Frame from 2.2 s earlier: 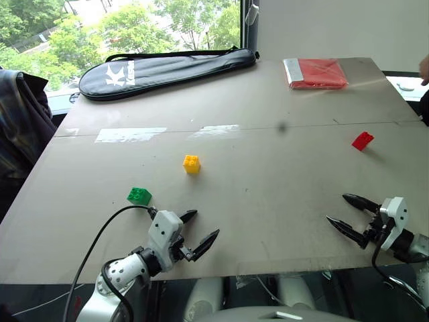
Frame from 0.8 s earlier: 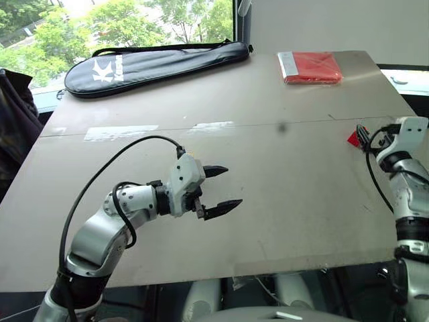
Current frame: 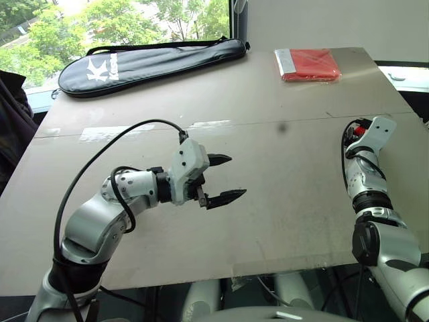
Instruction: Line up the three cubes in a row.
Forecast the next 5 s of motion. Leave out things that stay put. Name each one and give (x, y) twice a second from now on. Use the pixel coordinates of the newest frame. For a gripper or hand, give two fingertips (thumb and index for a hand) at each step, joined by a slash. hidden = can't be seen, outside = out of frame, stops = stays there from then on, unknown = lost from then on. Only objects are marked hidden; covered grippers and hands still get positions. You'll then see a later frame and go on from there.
red toy cube: (357, 135) (336, 151) (310, 170) (306, 174) (303, 178) stops
left gripper: (232, 158)/(247, 191) (233, 160)/(247, 191) (233, 169)/(245, 202) (231, 172)/(243, 205) (229, 174)/(240, 207) (224, 176)/(238, 206) (222, 177)/(239, 206) (230, 184)/(244, 218) (234, 191)/(244, 227) stops
right gripper: (365, 126)/(349, 129) (342, 142)/(326, 147) (313, 162)/(296, 169) (310, 166)/(293, 170) (308, 168)/(288, 173) (309, 166)/(285, 177) (310, 167)/(289, 184) (316, 172)/(296, 188) (323, 169)/(303, 187) (324, 169)/(305, 186) (313, 176)/(297, 195)

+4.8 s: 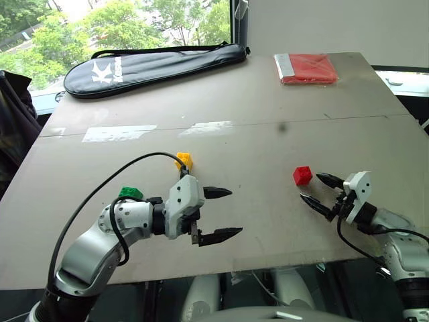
green toy cube: (130, 197) (130, 197) (130, 197) (131, 196) (133, 195) (135, 193) (146, 186) (241, 182) (256, 182) (271, 182) (273, 181)
left gripper: (233, 193)/(243, 229) (232, 191)/(242, 227) (215, 180)/(233, 209) (161, 186)/(189, 199) (117, 203)/(149, 207) (119, 193)/(151, 197) (141, 188)/(157, 190) (240, 176)/(245, 191) (255, 174)/(259, 194) (270, 172)/(273, 197) (265, 144)/(269, 171)
right gripper: (316, 174)/(300, 195) (310, 178)/(293, 197) (318, 181)/(302, 200) (320, 183)/(311, 213) (316, 188)/(316, 230) (313, 186)/(312, 227) (312, 184)/(310, 225) (316, 186)/(310, 222) (319, 186)/(310, 221) stops
human hand: outside outside outside outside (422, 84)/(414, 87) outside outside (428, 98)/(424, 93) outside outside (408, 94)/(399, 91)

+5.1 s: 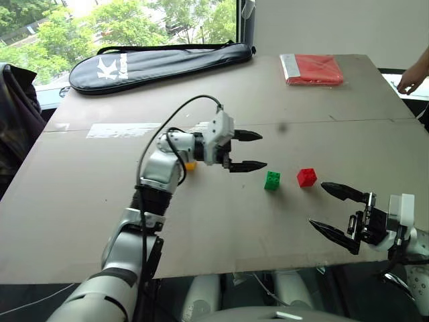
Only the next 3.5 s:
yellow toy cube: (188, 160) (188, 160) (188, 160) (190, 160) (199, 162) (218, 169) (238, 177) (247, 179)
left gripper: (263, 138)/(267, 164) (187, 141)/(201, 159) (180, 154)/(202, 166) (185, 156)/(207, 164) (195, 159)/(210, 161) (215, 165)/(227, 171) (238, 171)/(246, 184) (248, 173)/(255, 188)

